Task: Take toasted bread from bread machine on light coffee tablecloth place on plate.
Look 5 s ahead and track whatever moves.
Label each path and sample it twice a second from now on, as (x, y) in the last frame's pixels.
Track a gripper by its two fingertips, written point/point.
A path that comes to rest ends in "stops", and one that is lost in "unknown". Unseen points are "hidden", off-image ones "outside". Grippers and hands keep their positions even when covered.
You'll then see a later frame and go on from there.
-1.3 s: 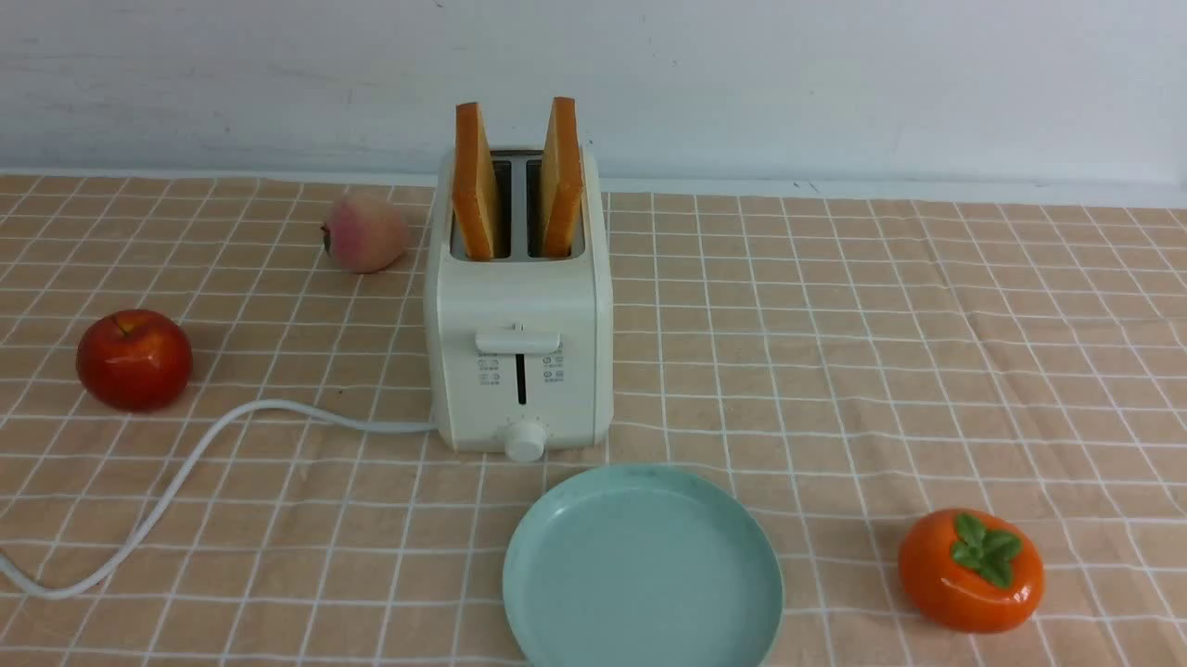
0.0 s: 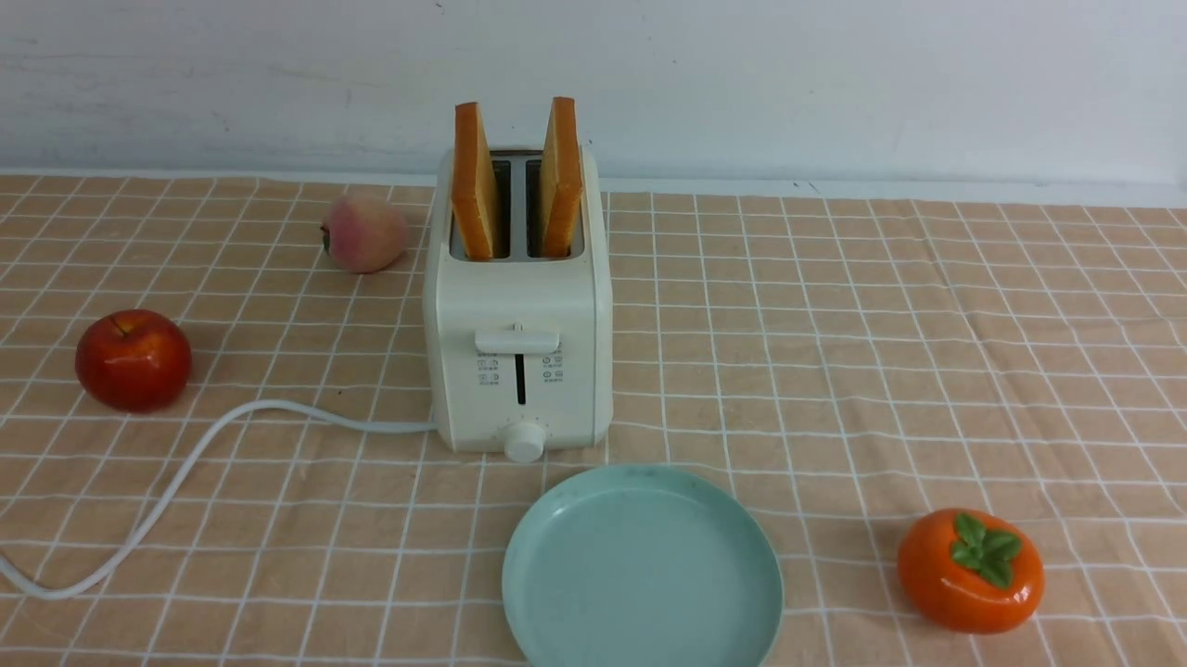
toast slice: (562, 189) (562, 189) (562, 189) (562, 189) (562, 189) (562, 189) (563, 192) (585, 130) (589, 224) (588, 361) (586, 497)
robot's left gripper: outside (12, 654)/(60, 653) outside outside (154, 488)/(198, 469) (173, 608)/(220, 590) (179, 616)/(227, 599) (195, 626)/(242, 612) (194, 630)/(242, 615) (190, 637)/(239, 623) (184, 661)/(233, 647)
robot's right gripper: outside outside outside outside outside (667, 148)/(704, 155) (549, 164)/(600, 171) (580, 121)/(594, 125) outside (705, 412)/(719, 416) (602, 446)/(614, 452)

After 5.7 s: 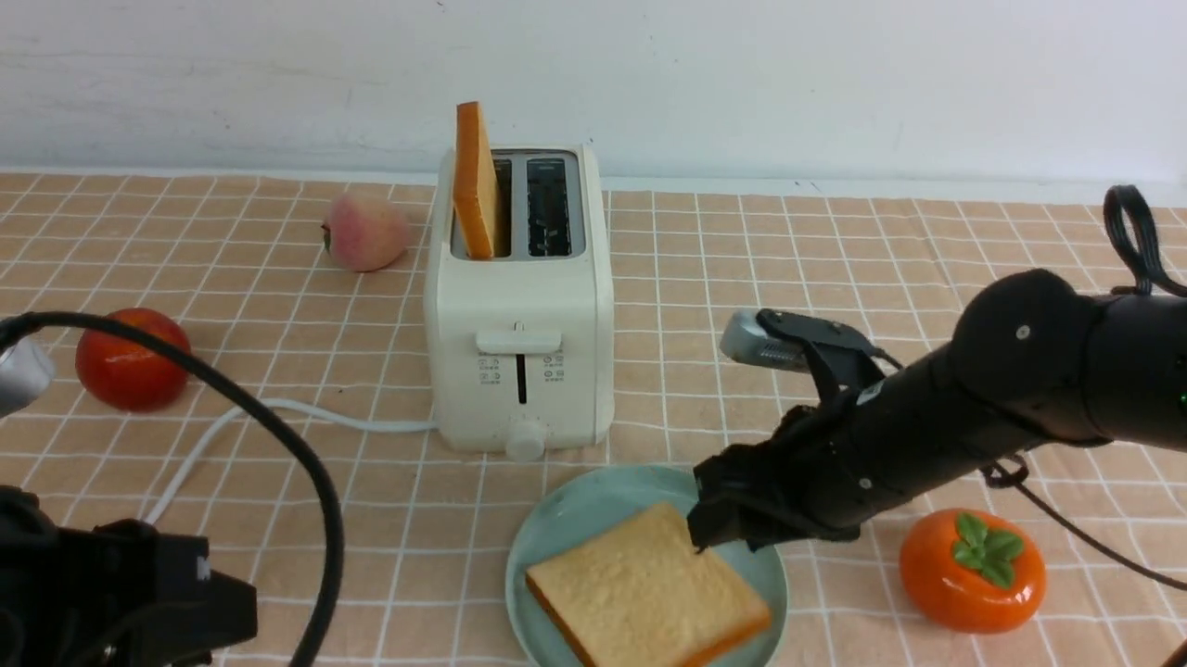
toast slice: (647, 591) (651, 585) (651, 585) (651, 585) (651, 585) (651, 585) (651, 585) (669, 588) stops
toast slice: (475, 191) (475, 191) (475, 191) (473, 194) (467, 189) (158, 26) (480, 541) (597, 548) (626, 559) (616, 567) (616, 567)
robot's left gripper: (197, 630)/(244, 615) (273, 404)/(318, 390) (392, 192)/(448, 178) (441, 188)/(492, 181) (453, 155)/(469, 153) outside (415, 555)/(432, 553) (597, 535)/(609, 532) (556, 534)/(619, 526) (434, 502)/(505, 529) (147, 644)/(147, 644)
robot's right gripper: (687, 536)/(735, 535) (745, 327)/(824, 304) (808, 206)/(880, 180) (777, 226)/(841, 200) (776, 230)/(838, 204) (779, 248)/(839, 220) (849, 414)/(887, 348) (880, 405)/(927, 346) (884, 403)/(933, 346) (897, 401)/(950, 347) (1032, 341)/(1108, 309)

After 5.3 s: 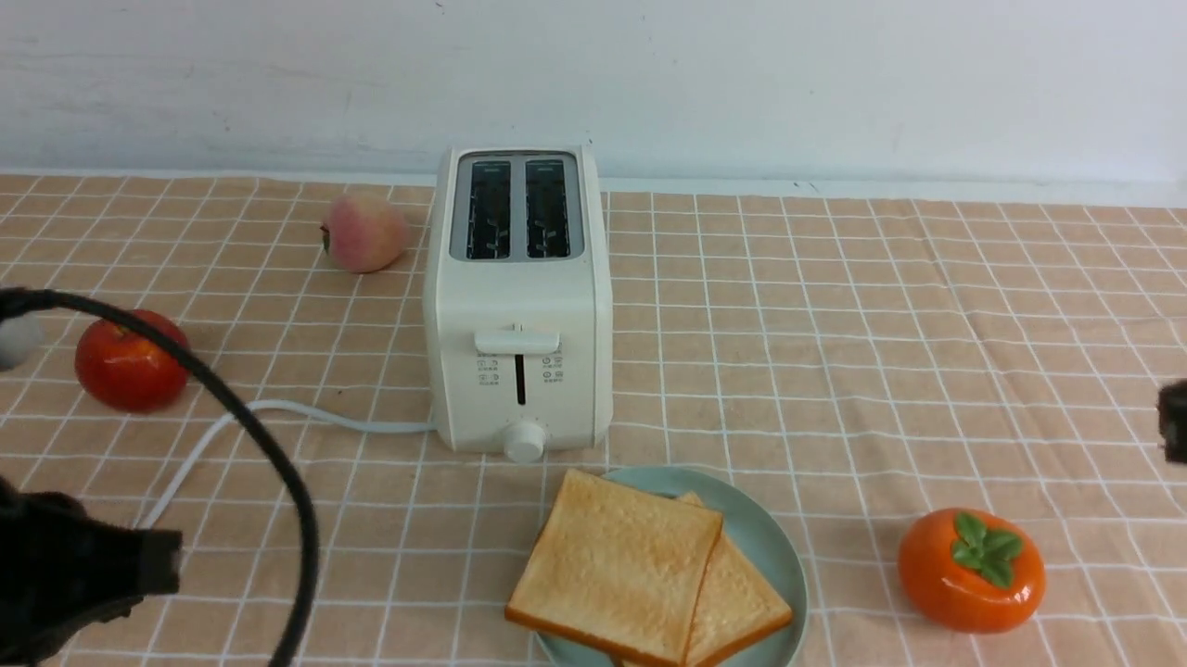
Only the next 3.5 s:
robot's left gripper: (129, 574)/(129, 574) outside outside outside outside outside outside outside
robot's right gripper: (1161, 410)/(1169, 409) outside outside outside outside outside outside outside

